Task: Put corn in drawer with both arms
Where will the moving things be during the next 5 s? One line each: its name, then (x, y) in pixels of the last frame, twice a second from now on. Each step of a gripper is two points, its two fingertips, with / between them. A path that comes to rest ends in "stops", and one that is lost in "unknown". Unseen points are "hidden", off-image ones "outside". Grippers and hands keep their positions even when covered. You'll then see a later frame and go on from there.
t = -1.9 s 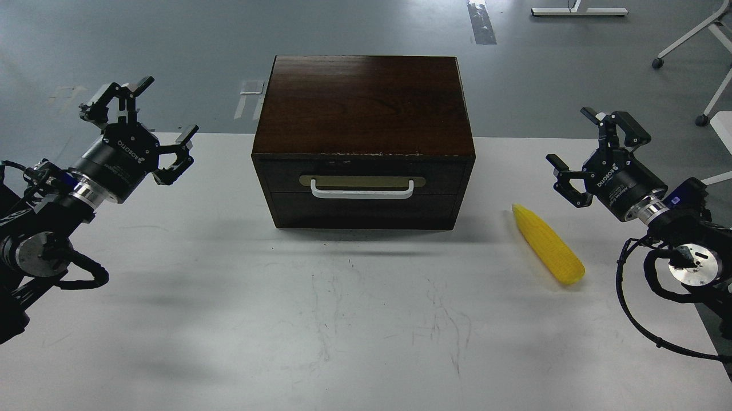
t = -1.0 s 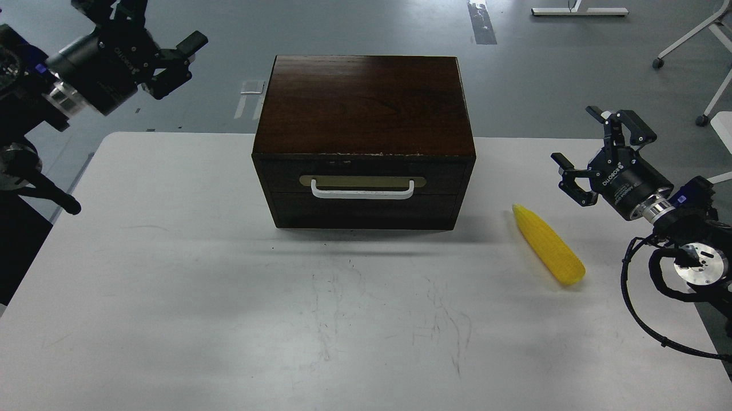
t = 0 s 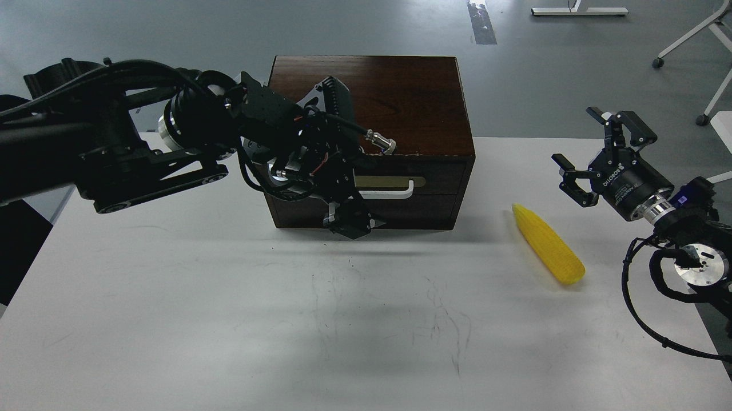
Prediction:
wooden drawer with white handle: (363, 178) (363, 178) (363, 178) (363, 178) (363, 178) (363, 179) (364, 185) (364, 200) (364, 210) stops
robot's left gripper: (382, 224)/(374, 171) (366, 233)/(362, 182) (367, 233)/(364, 182) (363, 236)/(361, 186) (366, 240)/(364, 190) (368, 245)/(367, 195) (370, 268)/(375, 217) (369, 303)/(380, 249) (367, 316)/(381, 260) (362, 292)/(374, 236) (404, 257)/(400, 188)
robot's right gripper: (592, 111)/(559, 153) (592, 111)/(559, 154) (591, 111)/(558, 154) (593, 117)/(559, 159) (593, 118)/(559, 160) (592, 122)/(559, 164) (593, 127)/(560, 168) (591, 129)/(558, 171) stops

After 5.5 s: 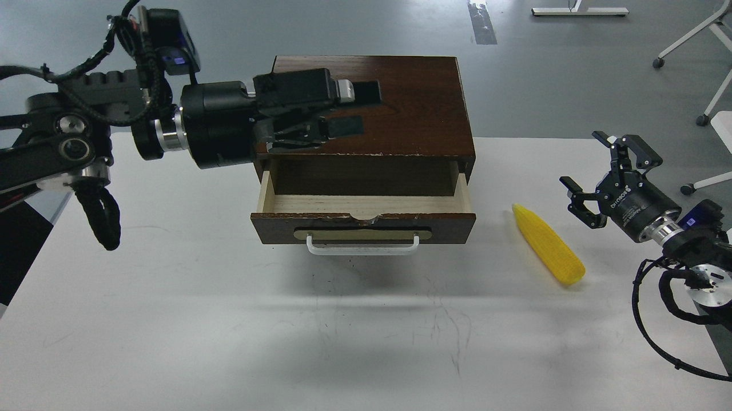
yellow corn cob: (549, 244) (549, 244) (549, 244) (549, 244) (550, 244) (544, 231) (482, 118) (390, 121) (358, 149) (362, 172) (367, 184)
robot's left gripper: (371, 78)/(359, 114) (184, 23)/(222, 78) (169, 60)/(210, 107) (172, 59)/(213, 107) (174, 59)/(216, 107) (174, 61)/(215, 109) (171, 57)/(213, 105) (164, 52)/(207, 101) (152, 46)/(197, 95) stops
robot's right gripper: (600, 134)/(568, 175) (608, 141)/(588, 184) (572, 160)/(592, 184) (546, 229)/(579, 230) (545, 249)/(567, 247) (558, 252)/(559, 252) (528, 105)/(530, 104) (407, 138)/(408, 135) (388, 157)/(389, 154) (394, 184)/(397, 173) (395, 202)/(401, 175)

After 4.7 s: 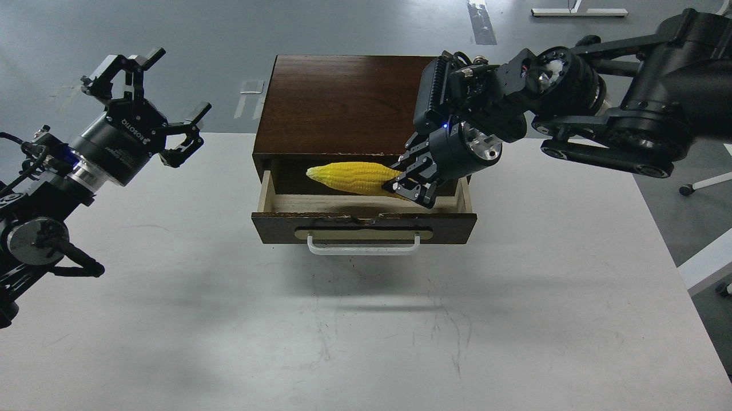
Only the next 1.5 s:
yellow corn cob: (364, 179) (368, 186) (383, 203) (385, 204)
robot's right gripper: (394, 192)/(398, 175) (395, 203)/(401, 174) (387, 189)/(396, 151) (384, 34)/(419, 38)

